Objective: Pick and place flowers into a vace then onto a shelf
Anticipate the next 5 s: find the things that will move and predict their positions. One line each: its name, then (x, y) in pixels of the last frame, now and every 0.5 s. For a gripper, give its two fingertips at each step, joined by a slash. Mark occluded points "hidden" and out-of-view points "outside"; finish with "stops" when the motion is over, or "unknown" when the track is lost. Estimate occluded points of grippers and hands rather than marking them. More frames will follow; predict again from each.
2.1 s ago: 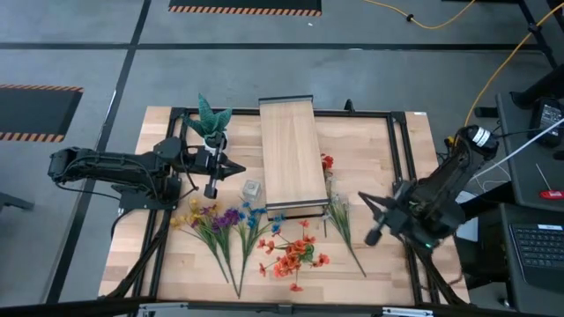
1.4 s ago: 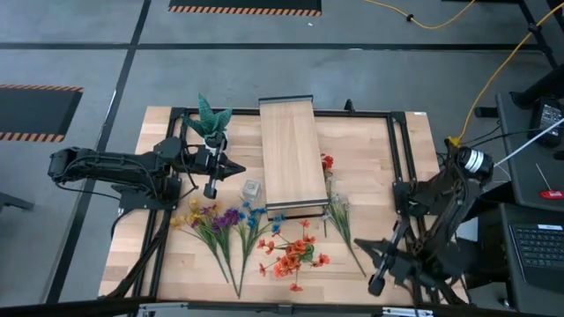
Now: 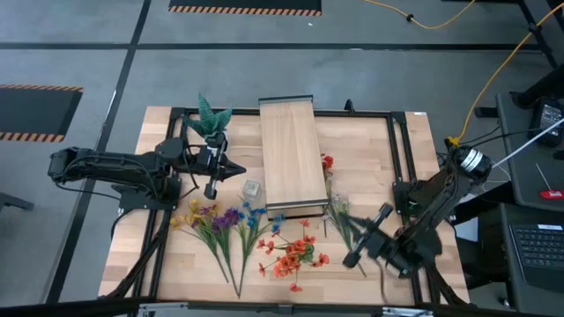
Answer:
robot's right gripper: (340, 214)/(340, 214) (354, 185)/(354, 185) (343, 202)/(343, 202) (341, 196)/(341, 196) (352, 203)/(352, 203) (358, 226)/(358, 226) (351, 238)/(358, 230) (347, 244)/(359, 235) (341, 244)/(354, 235) (339, 239)/(351, 231) (345, 231)/(349, 229)

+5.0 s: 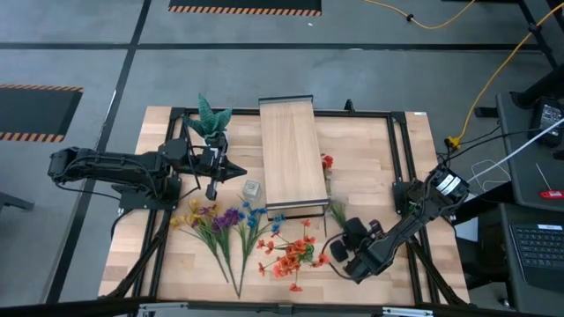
white flower bunch: (339, 217) (354, 213) (360, 211) (359, 202) (352, 189) (353, 189) (341, 216) (327, 231) (337, 240) (330, 249) (321, 258)
robot's right gripper: (345, 231)/(349, 229) (359, 231)/(359, 231) (369, 230)/(369, 230) (367, 219)/(367, 219) (364, 210)/(364, 210) (362, 211)/(362, 210) (357, 235)/(357, 235) (345, 244)/(345, 244) (340, 246)/(340, 246) (326, 249)/(326, 248) (314, 254)/(314, 254)

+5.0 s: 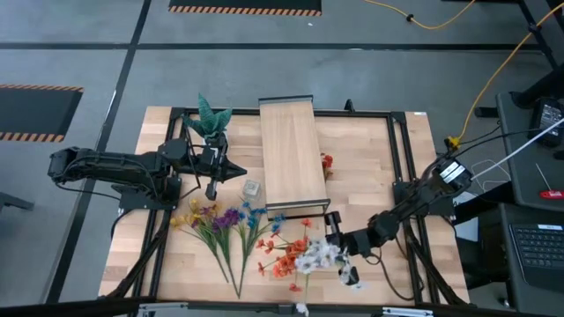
white flower bunch: (321, 258) (310, 262) (305, 265) (306, 268) (307, 271) (308, 274) (303, 247) (300, 240) (299, 239) (306, 241) (311, 242)
orange flower bunch: (293, 255) (292, 255) (289, 254) (289, 252) (288, 251) (288, 250) (286, 248) (285, 248) (285, 247) (285, 243) (285, 238)
robot's right gripper: (314, 254)/(314, 254) (309, 258)/(309, 257) (307, 259)/(307, 259) (304, 259)/(304, 258) (303, 258)/(303, 256) (306, 265)/(305, 257) (303, 252)/(302, 244) (305, 253)/(305, 252) (303, 246)/(303, 246) (303, 247)/(303, 245) (308, 254)/(308, 244)

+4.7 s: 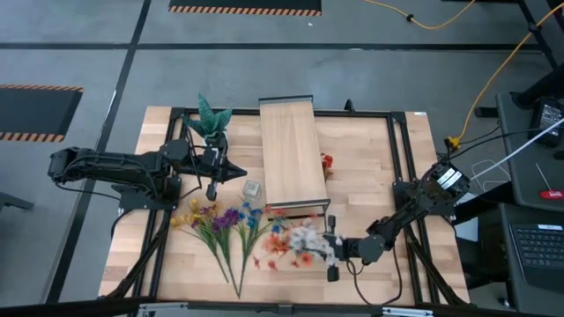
robot's right gripper: (303, 249)/(303, 244) (313, 254)/(313, 243) (320, 250)/(321, 240) (329, 235)/(330, 228) (331, 205)/(332, 203) (330, 195)/(334, 190) (325, 189)/(329, 183) (325, 183)/(330, 177) (322, 183)/(328, 179) (318, 186)/(323, 181) (325, 182)/(326, 182)

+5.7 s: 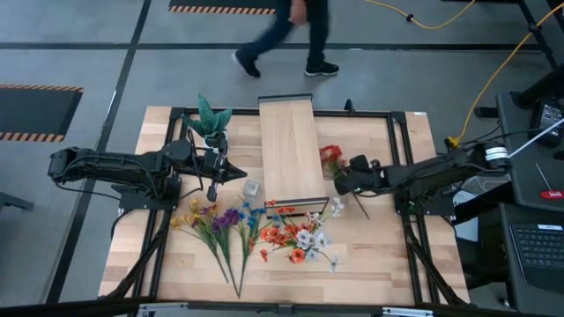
red flower bunch: (337, 168) (337, 166) (337, 164) (337, 162) (336, 162) (335, 162) (335, 161) (336, 160) (341, 149) (346, 134) (350, 129)
robot's right gripper: (344, 170)/(345, 170) (349, 166)/(351, 165) (345, 181)/(349, 176) (348, 180)/(352, 174) (344, 183)/(349, 177) (342, 180)/(347, 175) (341, 178)/(346, 173) (346, 176)/(347, 176) (350, 169)/(350, 169) (357, 156)/(357, 156) (362, 152)/(362, 152)

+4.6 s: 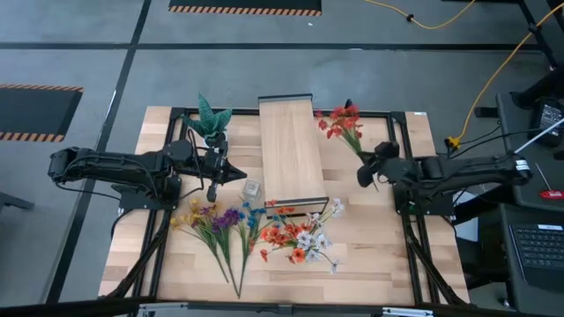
red flower bunch: (347, 131) (349, 134) (343, 164) (342, 213) (341, 254) (338, 257) (345, 253) (359, 261) (359, 269) (338, 277) (326, 282)
robot's right gripper: (357, 154)/(357, 154) (363, 153)/(363, 153) (360, 178)/(360, 178) (353, 232)/(353, 232) (348, 274)/(348, 274) (360, 252)/(360, 252) (360, 227)/(360, 227) (357, 238)/(357, 238) (357, 271)/(357, 271) (329, 271)/(329, 271) (311, 267)/(311, 267)

